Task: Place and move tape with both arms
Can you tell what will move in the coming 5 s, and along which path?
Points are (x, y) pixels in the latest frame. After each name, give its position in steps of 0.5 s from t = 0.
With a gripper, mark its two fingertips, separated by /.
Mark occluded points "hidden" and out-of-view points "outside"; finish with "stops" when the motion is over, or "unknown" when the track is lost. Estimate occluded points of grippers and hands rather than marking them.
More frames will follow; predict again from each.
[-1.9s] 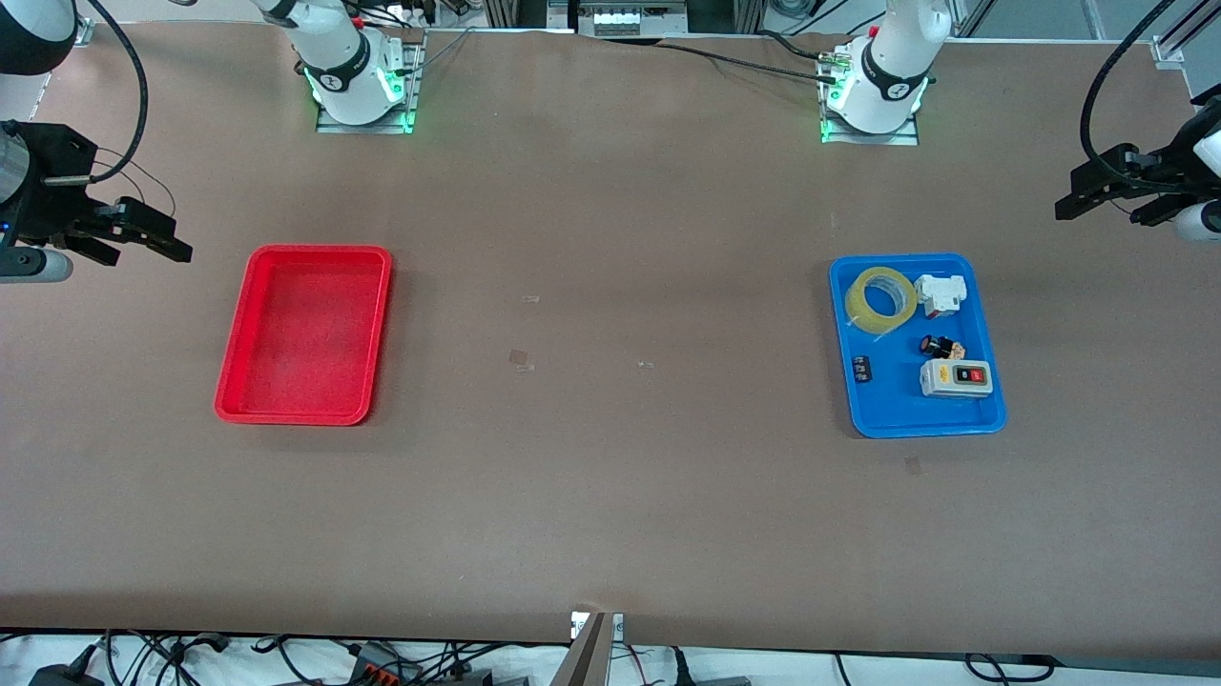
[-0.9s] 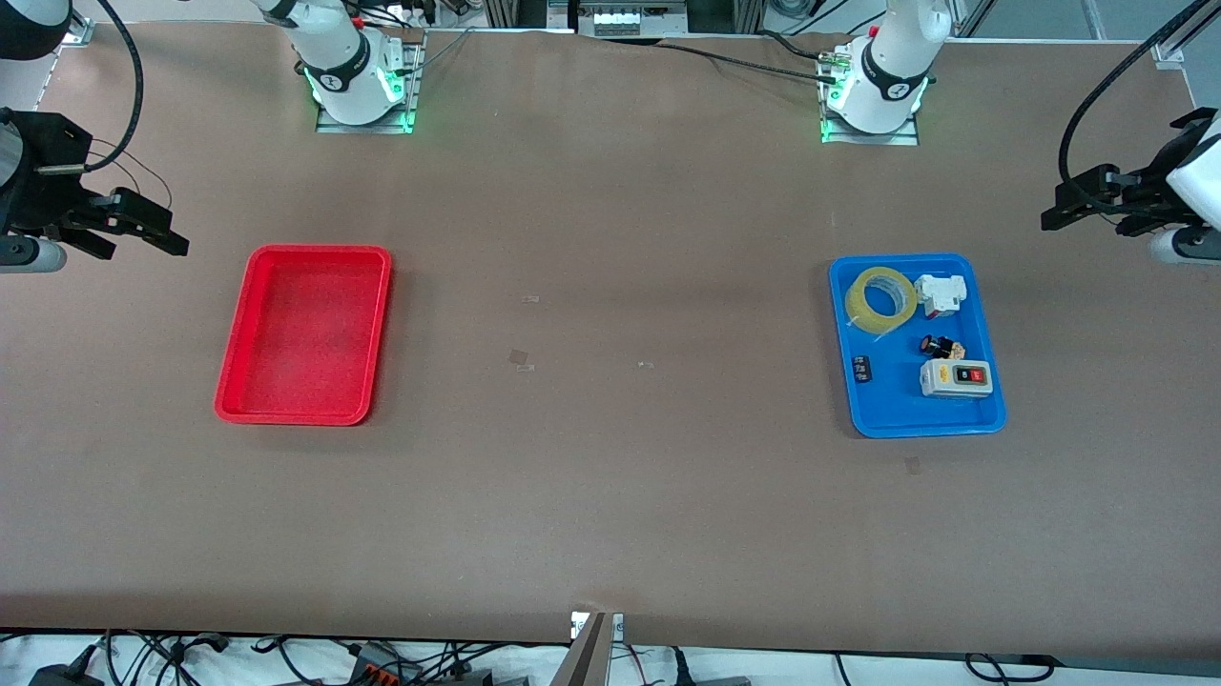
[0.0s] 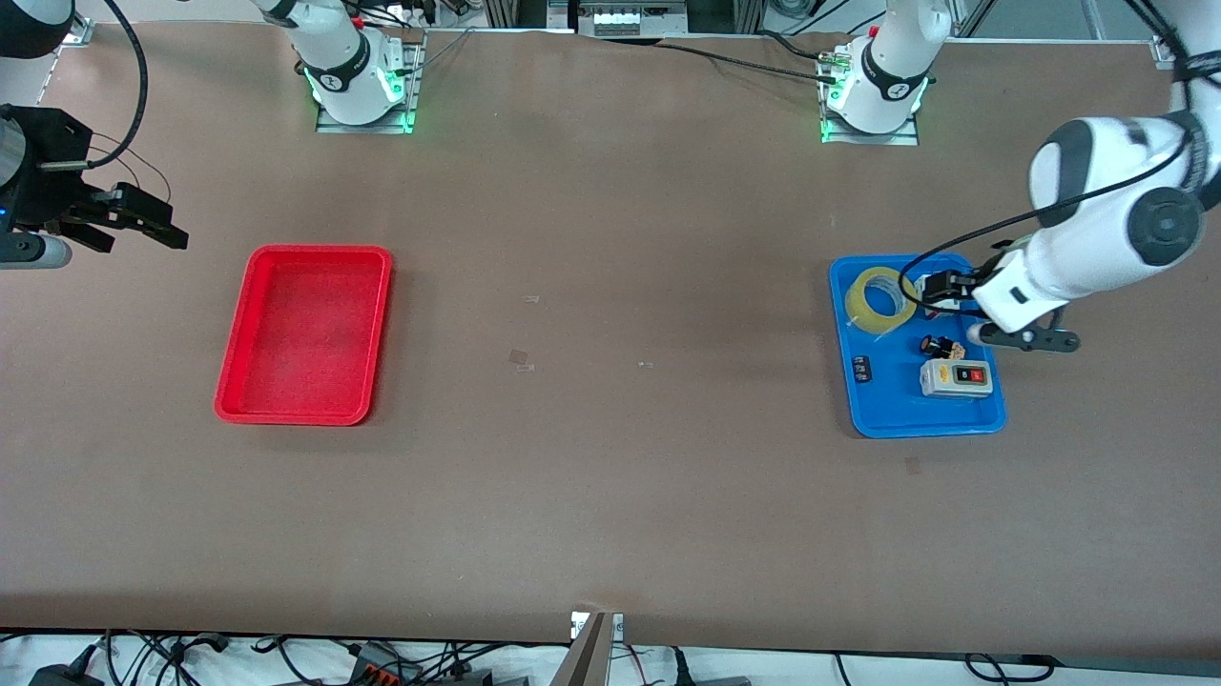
yellow tape roll: (879, 299) (879, 299) (879, 299) (868, 302) (857, 305) (797, 306) (677, 304) (604, 306) stops
robot's left gripper: (934, 296)/(991, 302) (894, 298)/(945, 304) (884, 298)/(932, 303) (890, 300)/(911, 302) (910, 303)/(920, 304) (818, 302)/(828, 301) (681, 296)/(691, 293) (617, 297)/(627, 292) (601, 307)/(634, 291) (682, 319)/(729, 287) (796, 316)/(845, 277)
robot's right gripper: (101, 242)/(173, 240) (96, 242)/(170, 241) (96, 242)/(170, 241) (96, 242)/(170, 241) (97, 242)/(171, 241) (95, 242)/(170, 240) (101, 240)/(174, 239) (108, 246)/(180, 244) (117, 250)/(188, 249) (207, 286)/(272, 278) (382, 322)/(438, 311)

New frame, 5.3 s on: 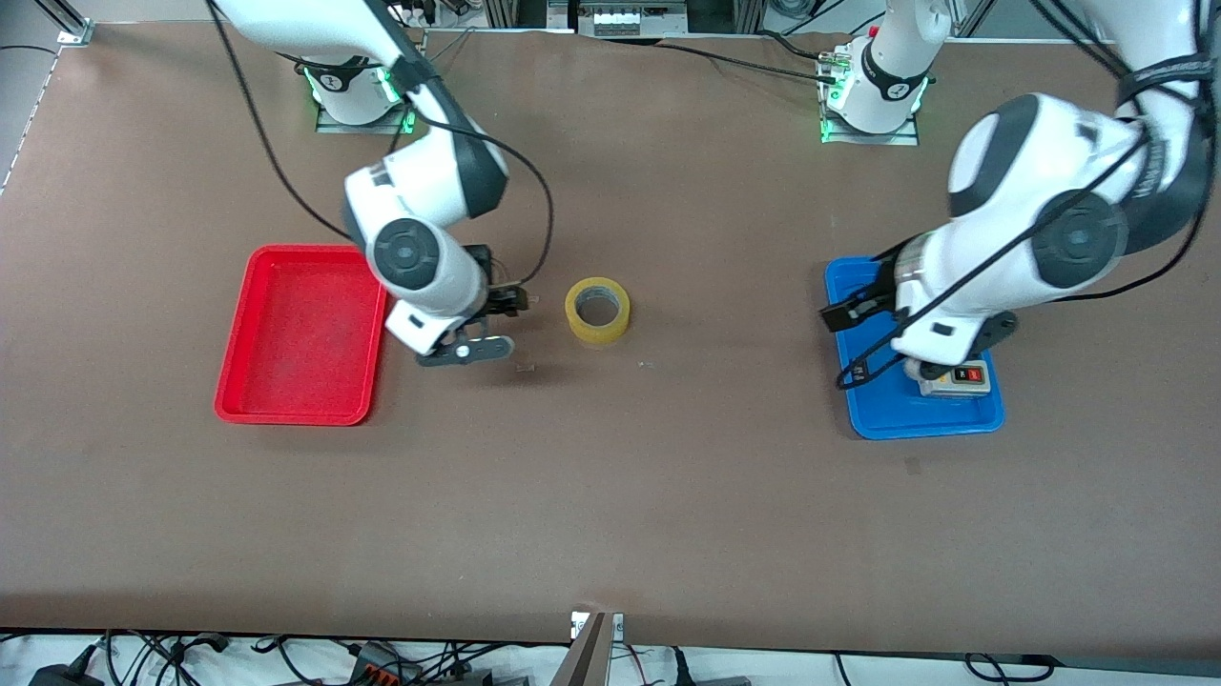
yellow tape roll: (597, 309) (597, 309) (597, 310) (598, 316) (544, 341) (407, 350) (336, 342) (327, 334) (318, 325) stops
robot's left gripper: (831, 313)/(885, 281) (935, 244)/(1002, 232) (1031, 227)/(1112, 236) (1043, 219)/(1124, 228) (1045, 216)/(1125, 224) (1051, 219)/(1132, 226) (1049, 220)/(1131, 227) (1046, 221)/(1127, 229) (1050, 223)/(1131, 231) stops
robot's right gripper: (457, 318)/(511, 311) (543, 306)/(594, 307) (549, 314)/(598, 316) (562, 315)/(584, 316) (543, 331)/(556, 333) (352, 353)/(365, 355) (277, 322)/(289, 324) (282, 318)/(294, 319) (249, 326)/(290, 328) (116, 303)/(184, 305) (84, 308)/(157, 309)

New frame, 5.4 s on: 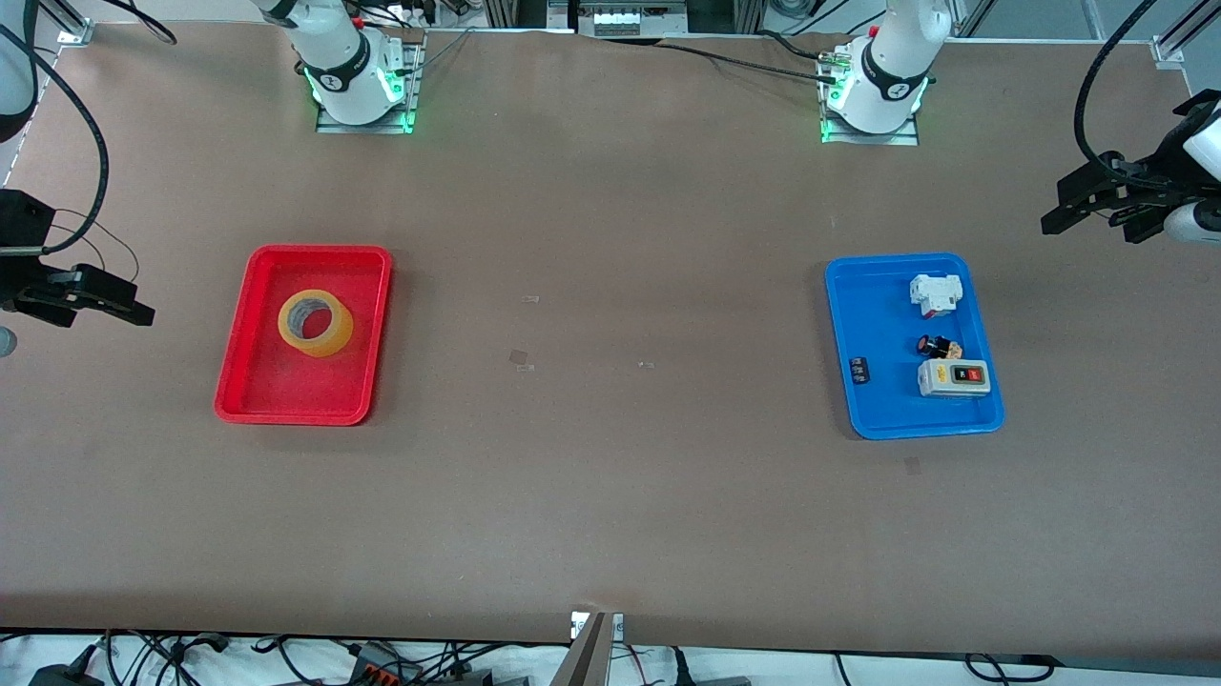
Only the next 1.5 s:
robot's right gripper: (64, 315)/(140, 316) (96, 287)/(168, 287) (93, 261)/(165, 262) (91, 260)/(164, 261)

